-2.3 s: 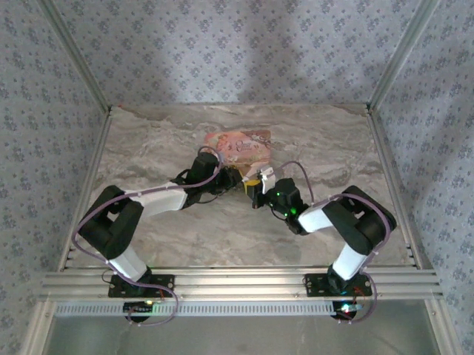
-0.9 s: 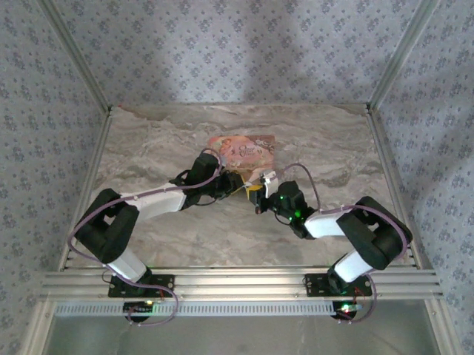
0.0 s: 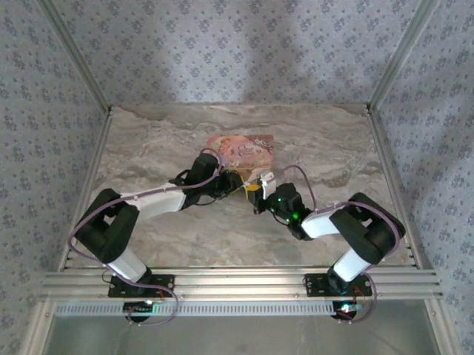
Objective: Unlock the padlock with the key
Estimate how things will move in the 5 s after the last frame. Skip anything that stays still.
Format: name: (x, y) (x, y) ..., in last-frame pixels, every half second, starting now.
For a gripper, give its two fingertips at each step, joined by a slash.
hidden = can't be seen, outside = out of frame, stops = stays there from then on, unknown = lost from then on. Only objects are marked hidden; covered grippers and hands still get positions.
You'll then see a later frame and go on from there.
robot's left gripper: (240, 186)/(244, 184) (240, 186)/(243, 183) (241, 180)/(244, 178) (241, 192)/(248, 187) (226, 194)/(235, 185) (233, 192)/(239, 184) (240, 189)/(244, 182) (236, 197)/(241, 189) (235, 192)/(239, 184) (240, 187)/(243, 180) (242, 184)/(243, 183)

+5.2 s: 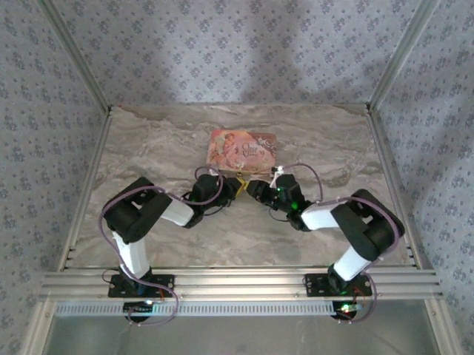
robot's left gripper: (242, 184)/(243, 183) (240, 186)/(241, 185) (243, 187)/(243, 186) (243, 188)/(244, 187) (243, 187)/(243, 186) (242, 185)/(242, 184) (241, 185)/(241, 183) (241, 187)/(242, 182) (232, 187)/(237, 175) (198, 179)/(208, 167) (192, 155)/(206, 145)
robot's right gripper: (247, 185)/(251, 187) (252, 183)/(265, 173) (248, 202)/(254, 187) (246, 196)/(248, 187) (246, 190)/(246, 190) (245, 188)/(246, 187) (244, 187)/(244, 186) (244, 187)/(244, 187) (245, 187)/(245, 186) (249, 189)/(249, 189) (249, 189)/(249, 190)

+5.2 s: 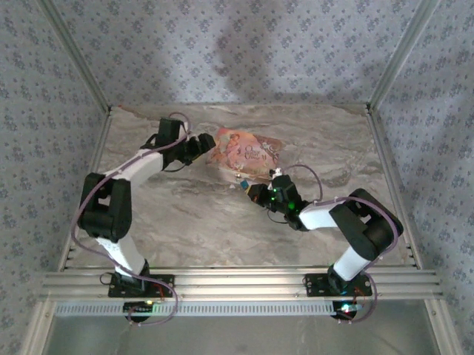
pink illustrated box: (244, 156) (244, 156) (241, 158) (235, 160) stops
small silver key: (247, 189) (240, 191) (238, 193) (238, 192) (238, 192) (237, 192) (236, 192) (234, 193) (234, 193) (237, 194) (241, 195)
robot's left gripper: (201, 154)/(214, 144) (208, 164)/(219, 155) (208, 173)/(218, 165) (204, 183)/(214, 174) stops
robot's right gripper: (248, 189)/(249, 190) (249, 190)/(254, 192) (254, 177)/(263, 177) (251, 173)/(260, 170) (247, 185)/(255, 181) (238, 186)/(246, 183) (236, 184)/(243, 182) (235, 184)/(240, 182) (237, 184)/(240, 183) (239, 183)/(240, 183) (244, 183)/(245, 183)

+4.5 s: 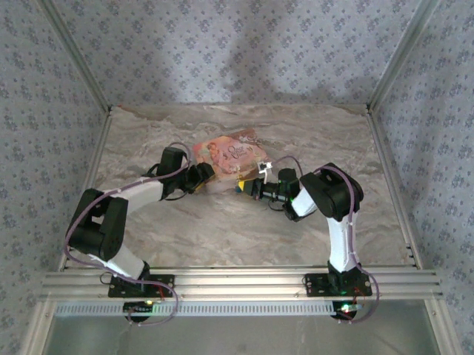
pink illustrated box: (231, 160) (233, 161) (231, 163) (230, 163) (228, 163) (226, 163) (225, 163) (222, 162) (217, 160) (213, 158) (213, 158)
small blue padlock: (239, 187) (243, 188) (247, 186) (248, 184) (248, 180) (249, 176) (255, 170) (259, 183) (263, 199) (267, 216) (265, 217)
small silver key: (237, 194) (241, 195) (245, 192) (246, 191) (246, 187) (246, 183) (252, 177) (257, 190) (263, 206) (268, 223) (266, 223)
robot's left gripper: (204, 183)/(214, 174) (204, 185)/(214, 176) (212, 193)/(223, 184) (215, 195)/(225, 186) (215, 195)/(225, 186) (215, 195)/(225, 186) (213, 196)/(224, 186) (194, 187)/(205, 177) (183, 173)/(196, 163) (167, 168)/(184, 160) (152, 167)/(173, 159)
robot's right gripper: (239, 183)/(240, 183) (244, 183)/(244, 183) (250, 180)/(250, 181) (251, 179)/(252, 179) (251, 176)/(252, 176) (251, 171)/(252, 171) (256, 166)/(257, 166) (266, 177)/(266, 177) (269, 206)/(269, 206) (266, 211)/(267, 211) (270, 195)/(277, 194)

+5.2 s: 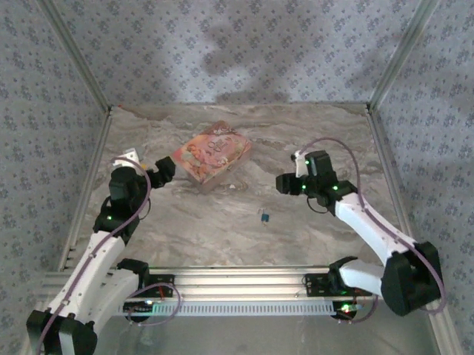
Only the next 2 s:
robot's left gripper: (144, 165)/(167, 158) (122, 171)/(149, 163) (121, 183)/(147, 174) (125, 181)/(151, 175) (129, 174)/(154, 170)
robot's right gripper: (278, 181)/(290, 180) (314, 164)/(341, 167) (315, 173)/(341, 174) (316, 168)/(340, 170) (316, 168)/(341, 170)

